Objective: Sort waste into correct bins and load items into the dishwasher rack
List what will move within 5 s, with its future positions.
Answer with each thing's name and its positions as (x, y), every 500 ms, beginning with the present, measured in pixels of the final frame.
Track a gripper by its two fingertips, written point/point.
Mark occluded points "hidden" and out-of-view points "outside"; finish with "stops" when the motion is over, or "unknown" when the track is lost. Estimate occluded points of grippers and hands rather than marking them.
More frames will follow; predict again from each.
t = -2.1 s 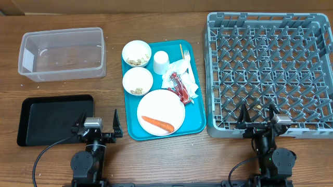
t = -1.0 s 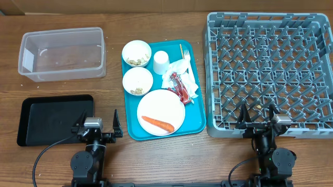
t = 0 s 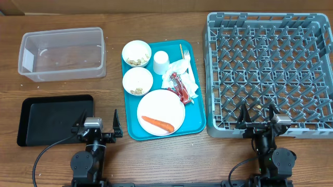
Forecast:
robot's right gripper: (244, 104)/(270, 105) (244, 104)/(270, 105) (244, 104)/(270, 105) (244, 104)/(270, 105) (244, 104)/(270, 105) (244, 104)/(270, 105) (241, 104)/(266, 103) (237, 106)/(249, 104) (239, 110)/(253, 100) (255, 91)/(278, 88) (251, 71)/(275, 76)

